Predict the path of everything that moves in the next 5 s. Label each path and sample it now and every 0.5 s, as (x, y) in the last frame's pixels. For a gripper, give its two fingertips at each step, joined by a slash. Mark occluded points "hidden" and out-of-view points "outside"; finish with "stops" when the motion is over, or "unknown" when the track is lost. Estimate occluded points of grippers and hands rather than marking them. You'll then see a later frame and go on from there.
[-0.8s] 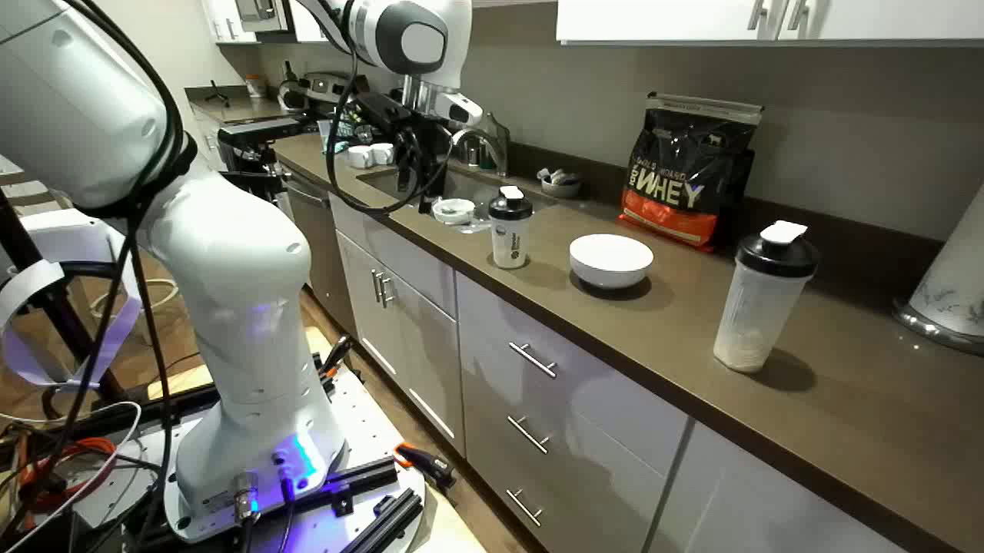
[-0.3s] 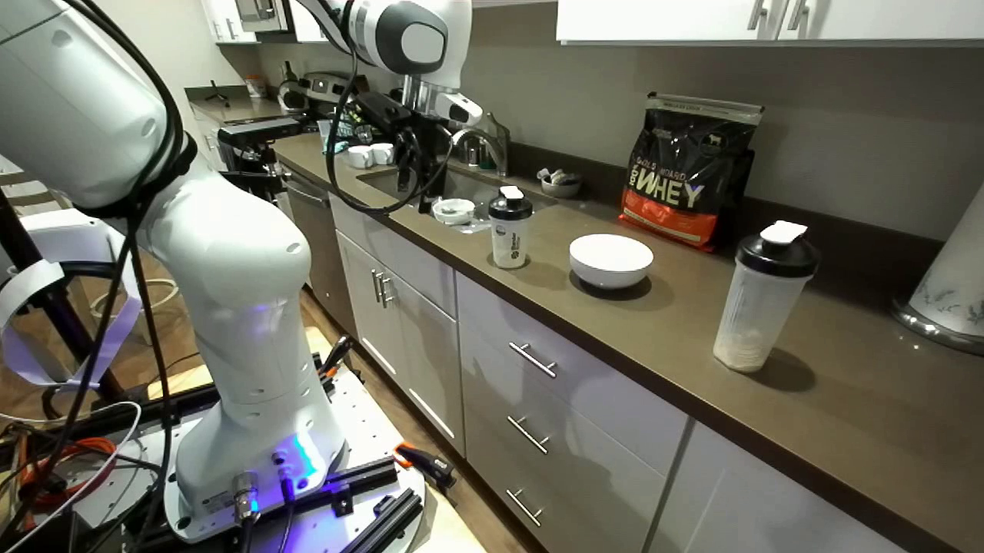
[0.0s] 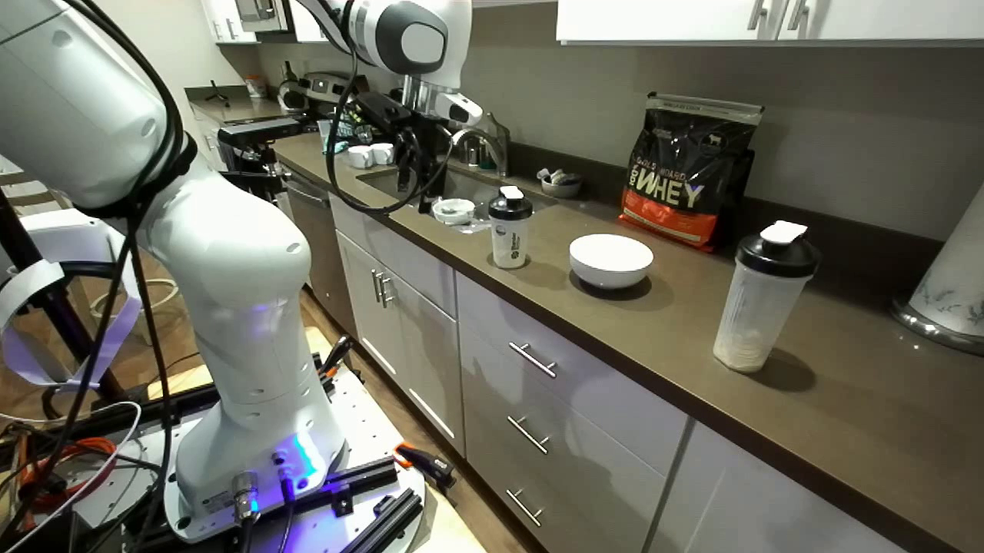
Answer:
gripper: (423, 212)/(403, 193) (423, 212)/(403, 193) (439, 209)/(416, 191) (470, 208)/(437, 194) (495, 206)/(455, 200) (498, 203)/(458, 198) (528, 187)/(486, 189) (543, 192)/(500, 195) (539, 198)/(498, 200) (532, 201)/(498, 203) (529, 200)/(494, 202)

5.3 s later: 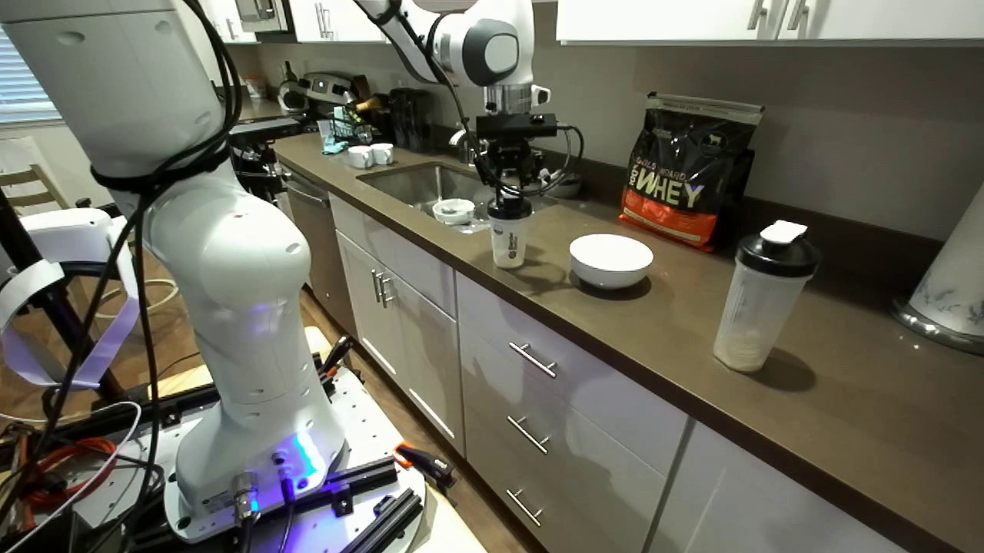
black shaker lid with white flip cap: (510, 204) (508, 203) (507, 201) (509, 193) (512, 183) (509, 177) (512, 178) (519, 191) (525, 205) (529, 215) (527, 221)
gripper: (520, 202)/(499, 203) (518, 201)/(501, 202) (516, 199)/(499, 199) (520, 192)/(502, 192) (522, 180)/(505, 181) (518, 174)/(502, 175) (522, 174)/(507, 176) (529, 188)/(514, 190) (532, 204)/(518, 206) (536, 211)/(522, 214) (543, 212)/(522, 216)

